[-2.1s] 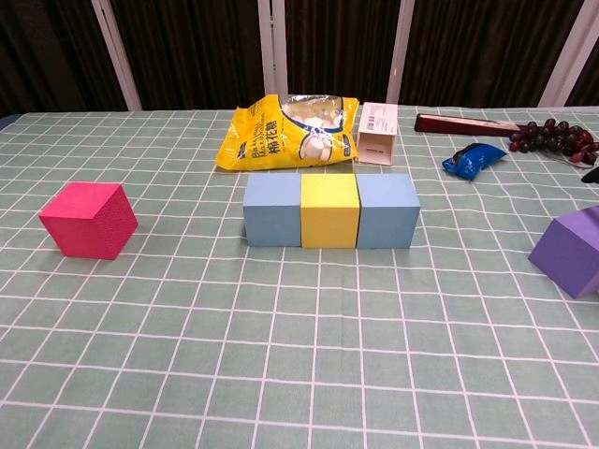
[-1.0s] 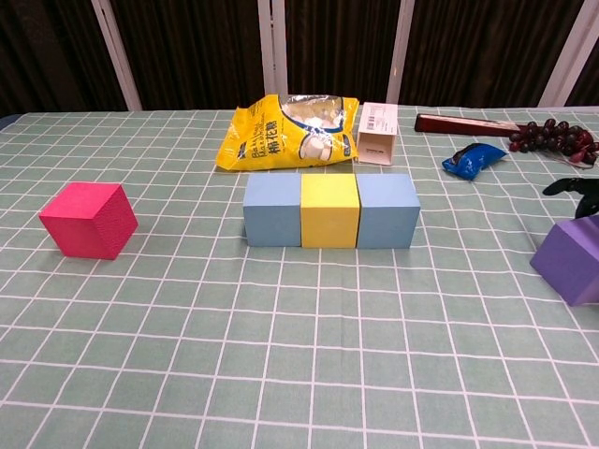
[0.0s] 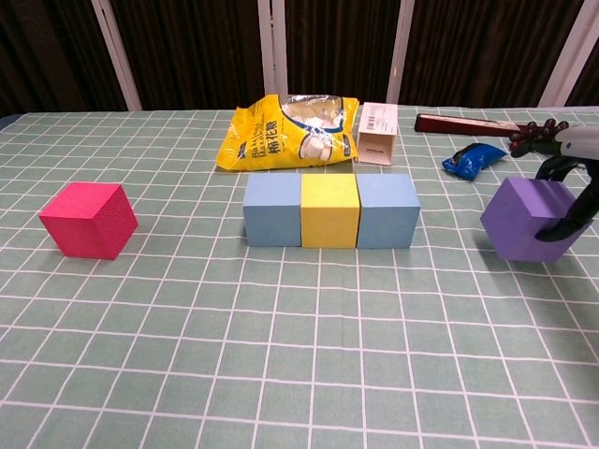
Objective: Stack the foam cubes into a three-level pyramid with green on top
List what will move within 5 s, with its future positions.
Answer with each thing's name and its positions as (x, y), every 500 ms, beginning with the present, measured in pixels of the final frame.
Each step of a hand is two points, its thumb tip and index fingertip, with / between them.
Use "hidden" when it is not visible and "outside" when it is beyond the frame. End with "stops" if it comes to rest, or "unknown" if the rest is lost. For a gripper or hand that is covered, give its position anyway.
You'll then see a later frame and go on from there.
purple foam cube: (534, 219) (532, 219) (493, 180) (445, 152) (406, 157) (392, 159) (379, 161) (374, 160) (373, 159) (369, 163) (365, 166)
right robot hand: (537, 237)/(513, 154) (532, 236)/(513, 157) (493, 197)/(472, 112) (444, 170)/(422, 81) (401, 174)/(397, 92) (385, 176)/(387, 95) (371, 177)/(374, 98) (366, 176)/(366, 98) (365, 175)/(365, 98) (359, 178)/(362, 102) (357, 181)/(360, 105)

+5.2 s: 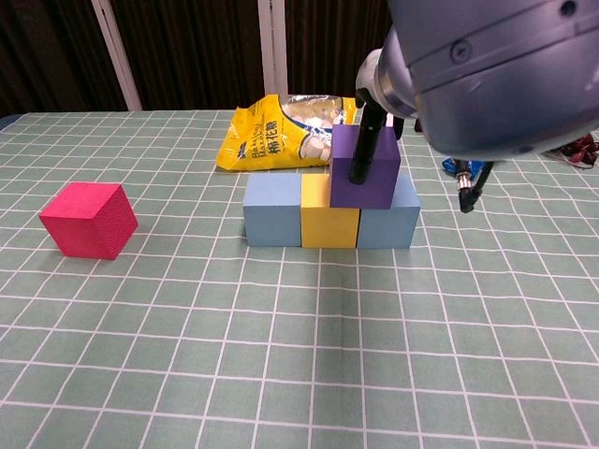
right robot hand: (356, 181)/(359, 106) (357, 179)/(359, 103) (358, 181)/(361, 106) (357, 183)/(359, 109) (357, 188)/(357, 115) (359, 193)/(355, 119) (390, 184)/(373, 103) (529, 146)/(514, 50) outside outside outside

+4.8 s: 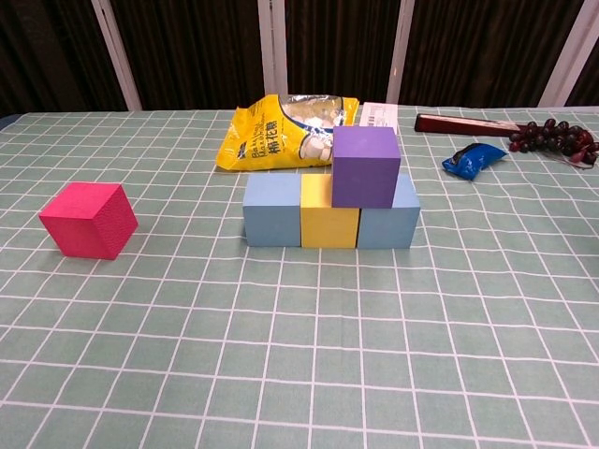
red foam cube: (90, 220) (90, 220) (90, 220) (90, 220) (88, 223) (103, 199) (150, 147) (212, 133) (251, 138) (265, 139) (276, 147)
left robot hand: outside (22, 197)/(53, 104) (39, 221)/(80, 132) (63, 240)/(115, 156) (74, 242)/(129, 164) (93, 218)/(143, 135) (142, 165)/(186, 78) (206, 147)/(250, 66) (247, 151)/(295, 80) (260, 152)/(305, 82) (273, 161)/(315, 90)

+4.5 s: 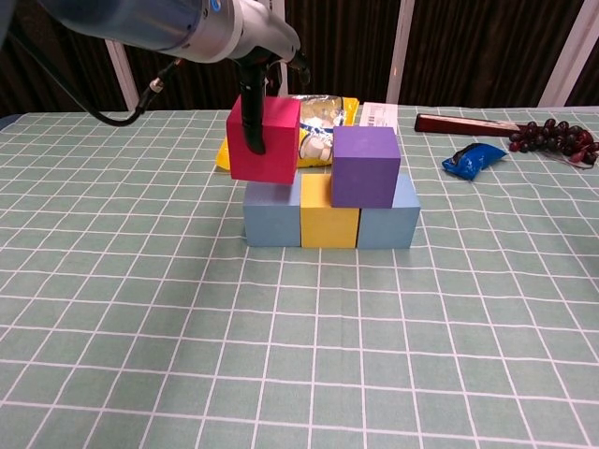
red foam cube: (265, 139) (276, 147) (286, 154) (292, 159) (300, 161) (301, 161) (303, 164) (304, 166) (303, 164) stops
left robot hand: (260, 152)/(305, 82) (273, 161)/(315, 90) (283, 169)/(324, 97) (289, 172)/(329, 101) (296, 174)/(335, 103) (297, 175)/(336, 103) (300, 179)/(339, 108) stops

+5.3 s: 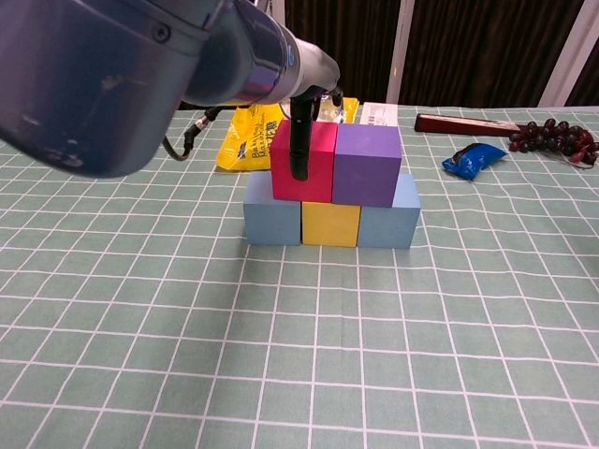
left robot hand: (301, 179)/(338, 104) (289, 156)/(326, 78) (191, 146)/(227, 81) (144, 206)/(184, 144) (126, 227)/(172, 139) (17, 216)/(50, 90) outside outside outside outside outside

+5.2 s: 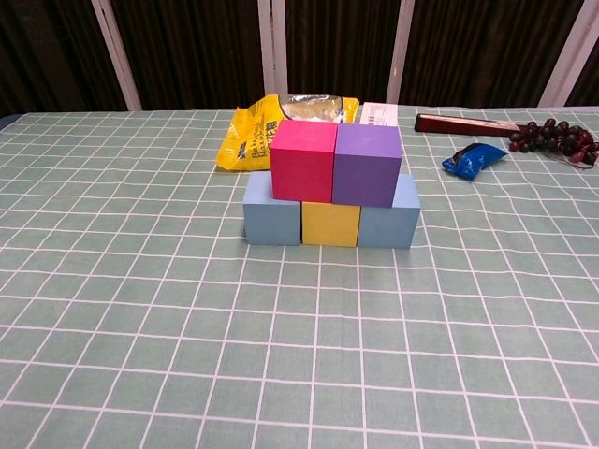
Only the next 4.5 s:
green foam cube: hidden hidden hidden (580, 226) (553, 227) (552, 231) (556, 234) (556, 234) (557, 232) (553, 192)
right robot hand: outside outside outside (597, 243)/(562, 151) (570, 245)/(527, 154) (572, 253)/(525, 165) (569, 254)/(532, 168) (560, 249)/(540, 164) (557, 241)/(546, 166) (557, 202)/(546, 124)

